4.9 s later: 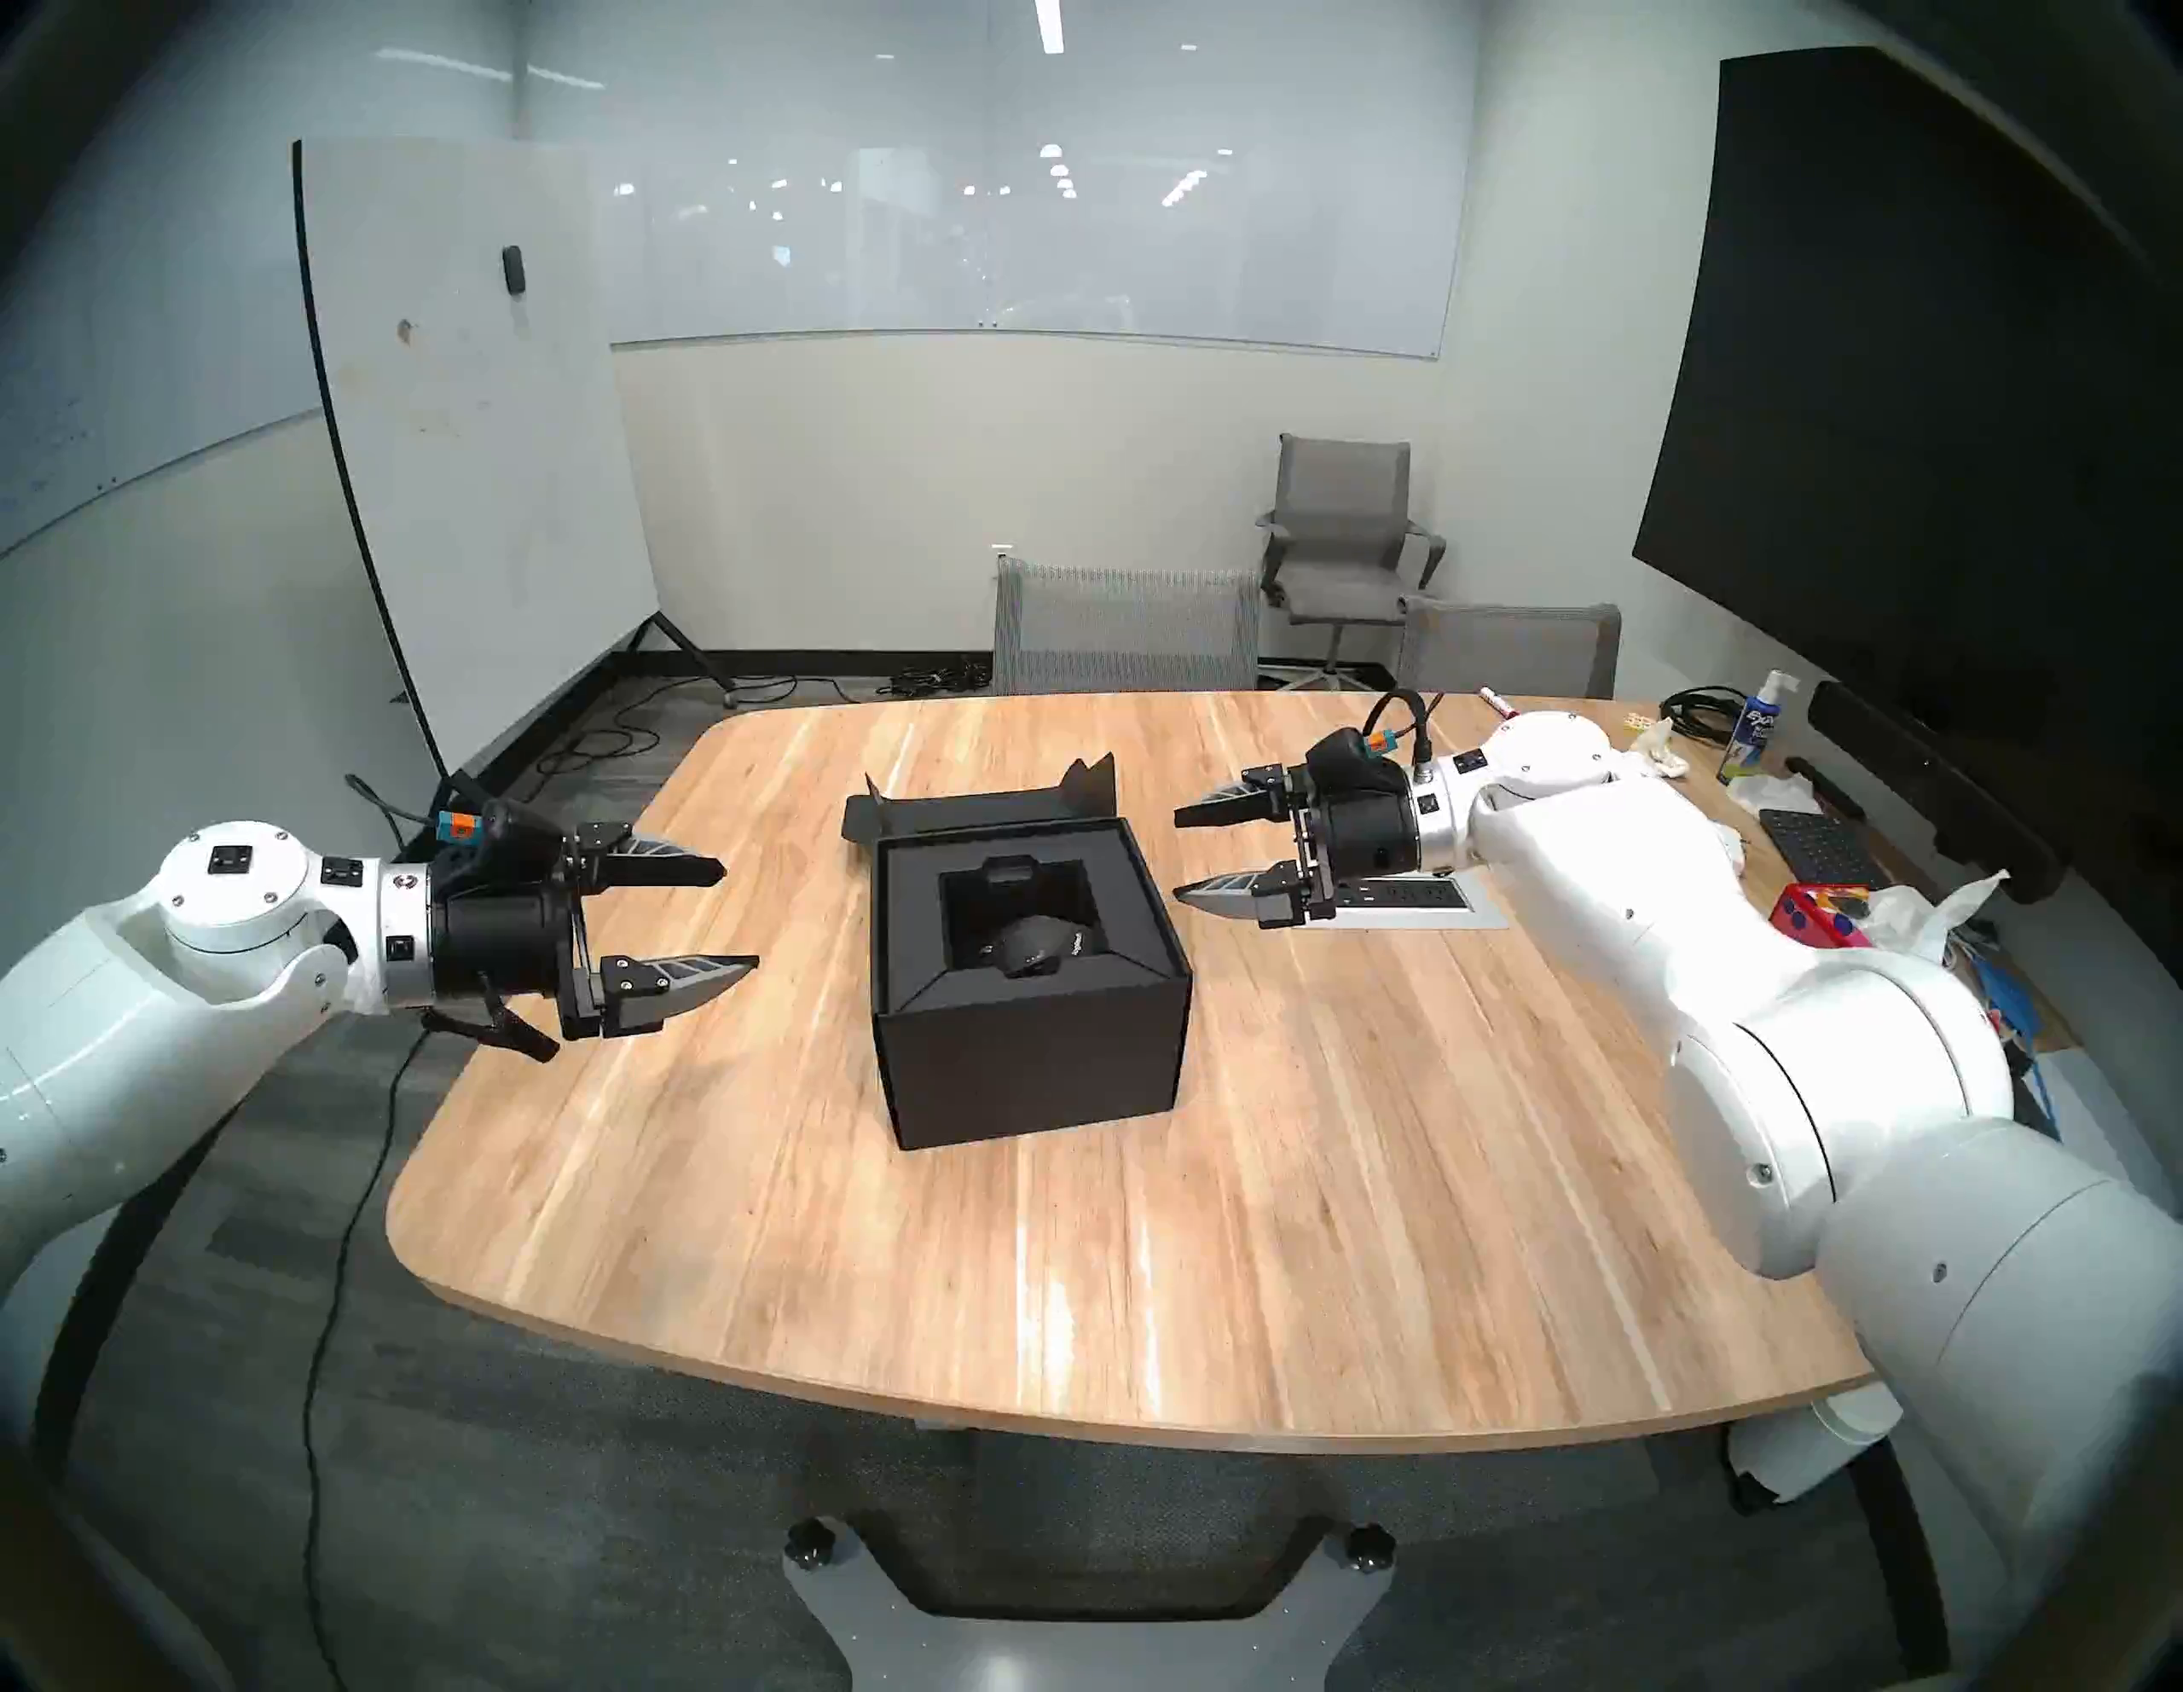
robot's right gripper: [1176, 825]/[1176, 892] [1201, 842]/[1201, 909] [1227, 894]/[1227, 959] [1242, 921]/[1242, 986] [1244, 925]/[1245, 992] [1244, 925]/[1245, 997] [1240, 930]/[1244, 1008] [1234, 937]/[1240, 1021] [1230, 939]/[1238, 1030] [1248, 935]/[1253, 1030] [1275, 950]/[1275, 1045]

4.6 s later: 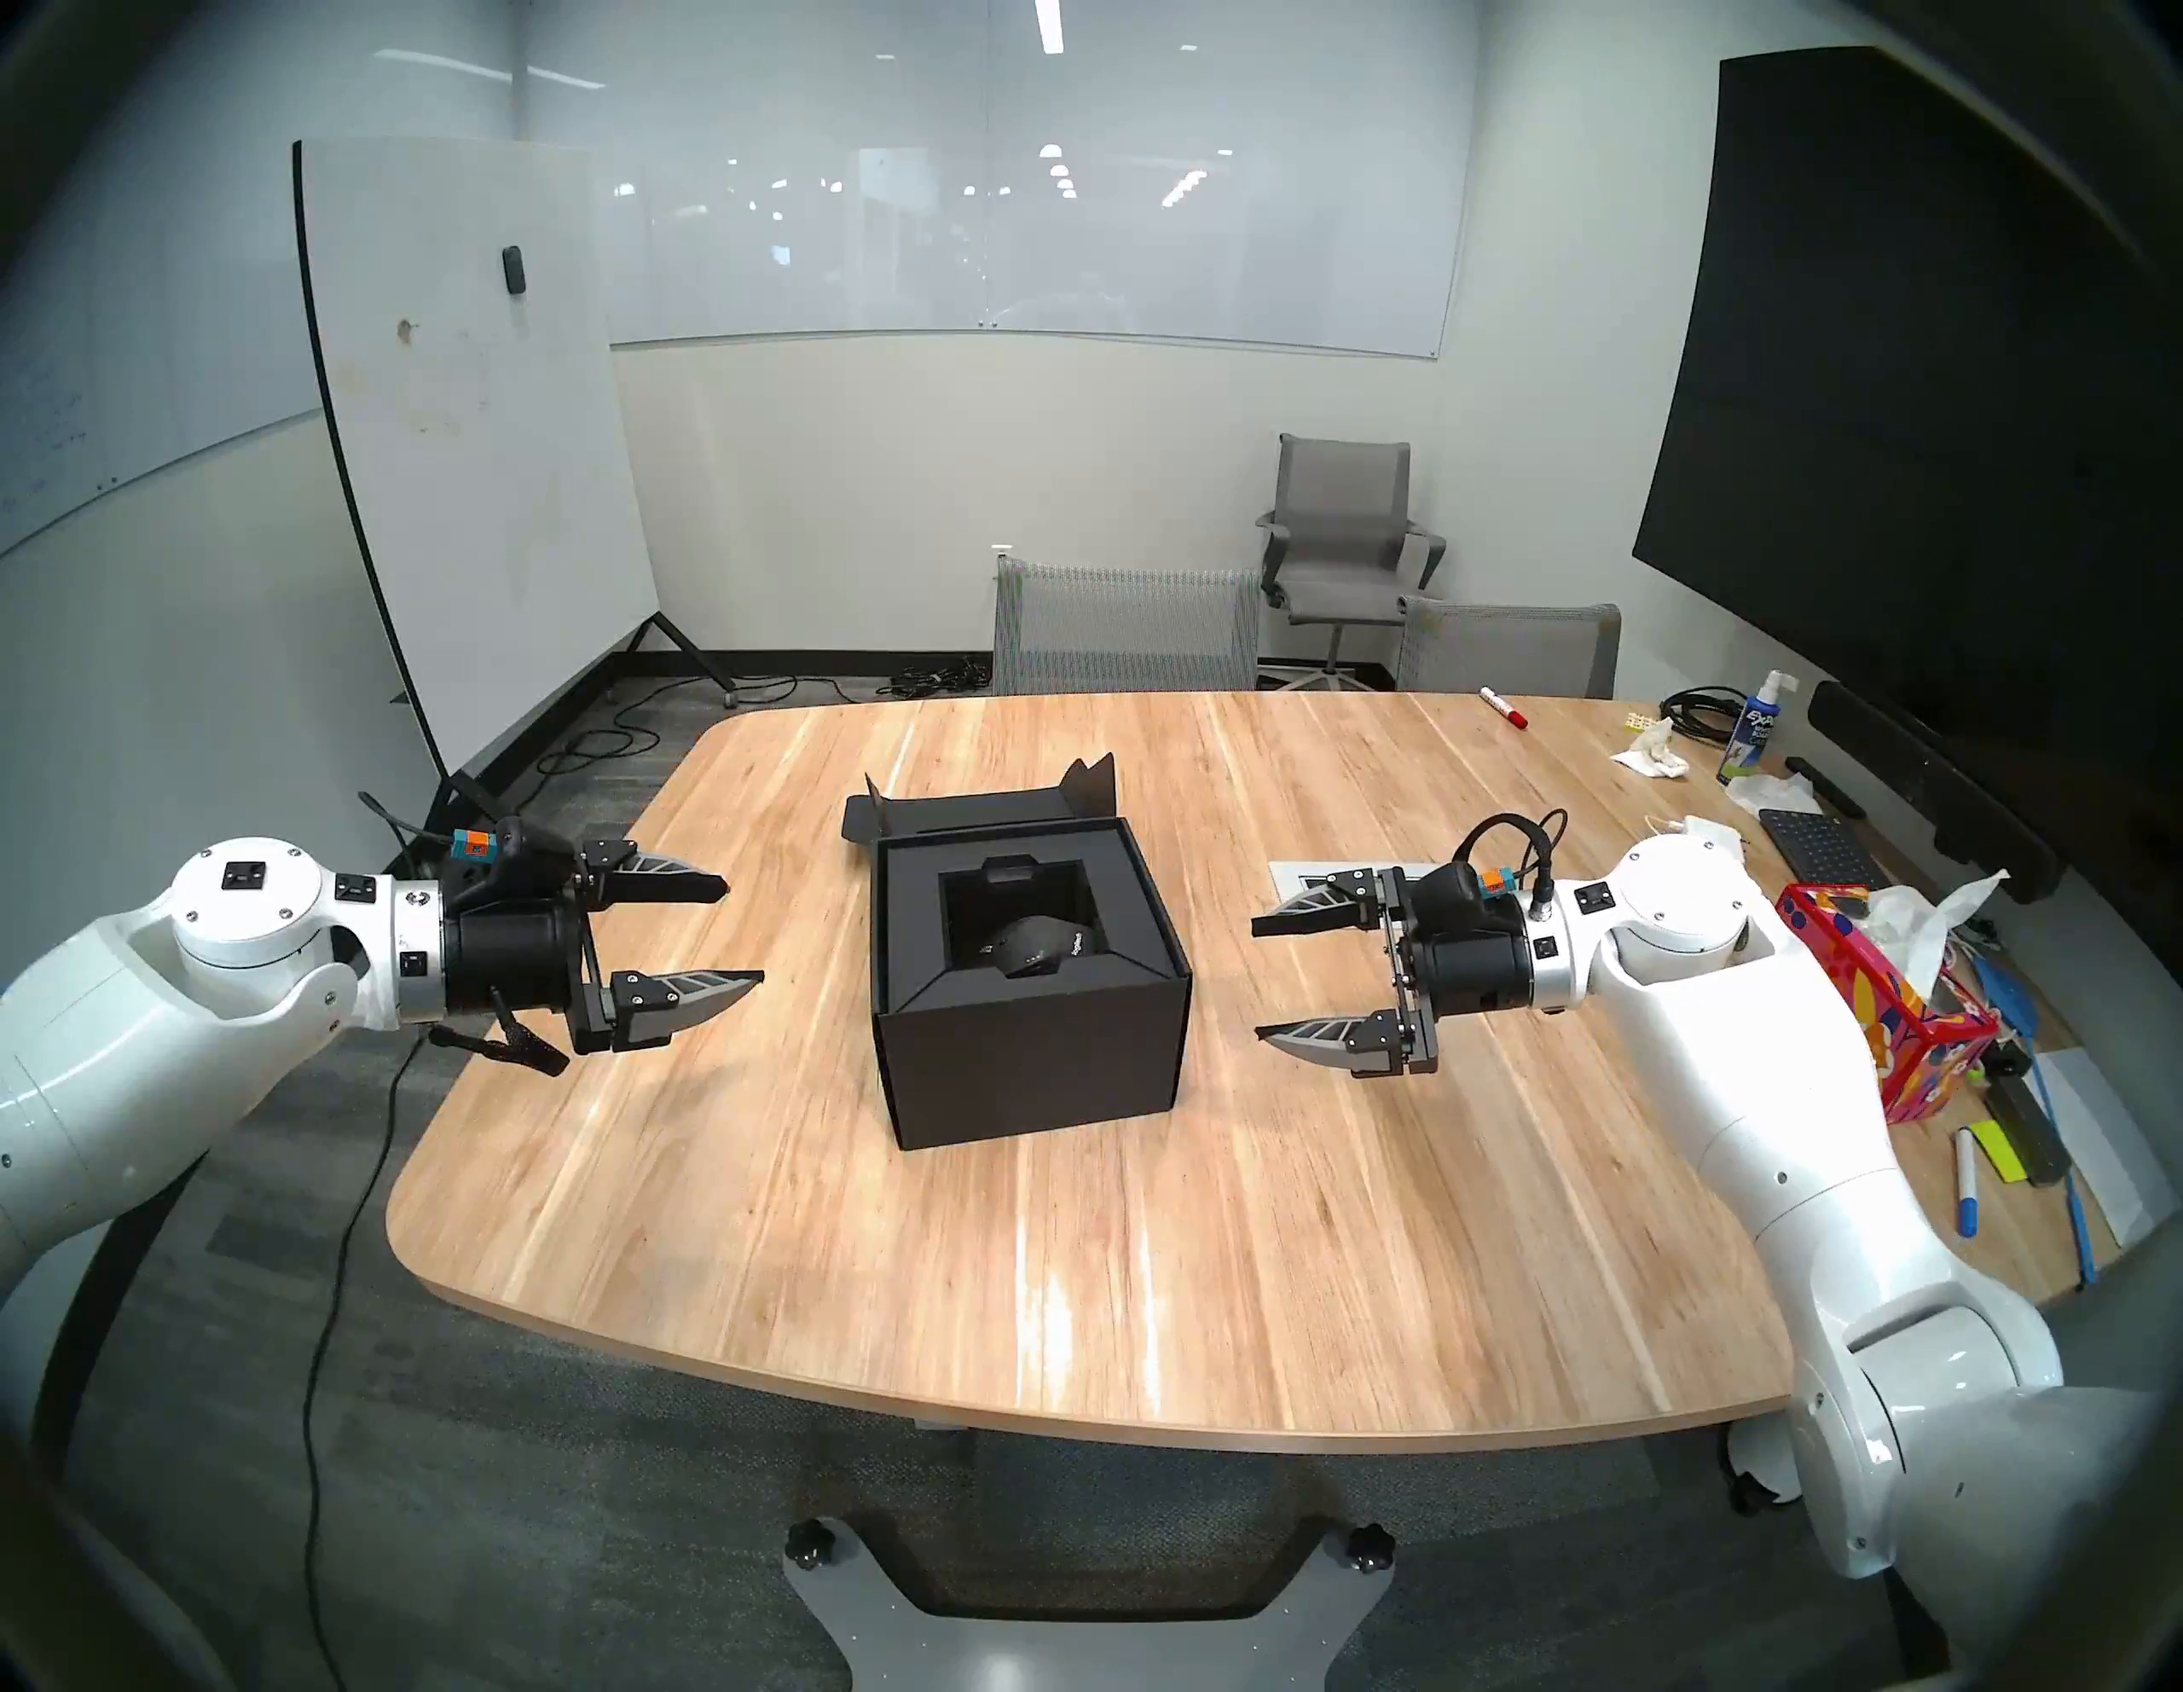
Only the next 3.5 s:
robot's right gripper: [1253, 935]/[1258, 1030] [1280, 958]/[1279, 1053] [1303, 968]/[1294, 1063] [1325, 958]/[1309, 1057] [1346, 960]/[1318, 1058] [1384, 954]/[1341, 1052] [1459, 947]/[1395, 1033] [1551, 1020]/[1468, 1062]

